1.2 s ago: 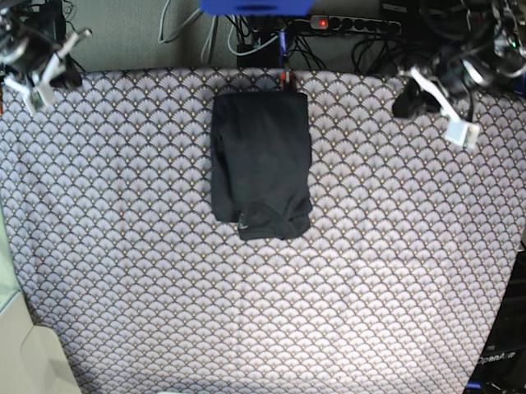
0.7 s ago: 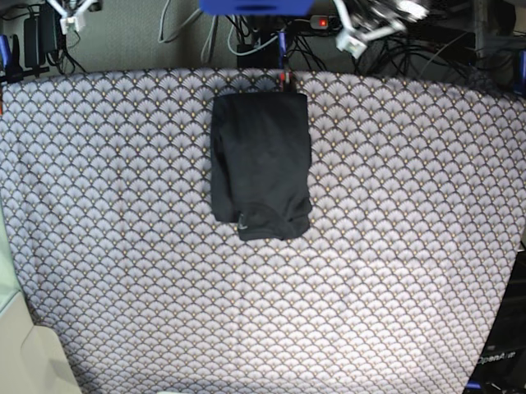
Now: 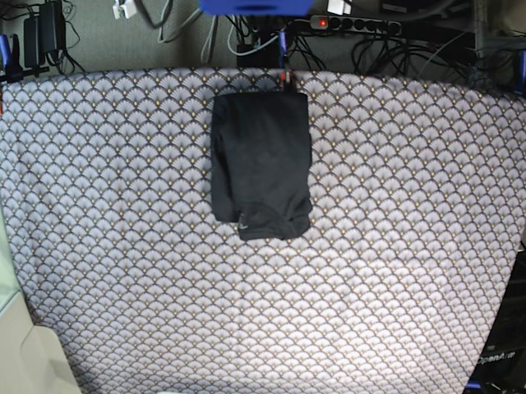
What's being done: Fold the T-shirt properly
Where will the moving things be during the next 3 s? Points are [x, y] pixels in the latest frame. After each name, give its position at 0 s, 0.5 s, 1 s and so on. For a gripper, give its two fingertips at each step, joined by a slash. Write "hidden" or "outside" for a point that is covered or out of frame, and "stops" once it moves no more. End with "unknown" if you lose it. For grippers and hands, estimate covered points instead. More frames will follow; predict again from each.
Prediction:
robot's left gripper: outside [290, 2]/[290, 2] [365, 21]/[365, 21] [385, 19]/[385, 19] [382, 23]/[381, 23] [350, 24]/[350, 24] [351, 24]/[351, 24]
robot's right gripper: outside outside [170, 0]/[169, 0] outside outside outside outside

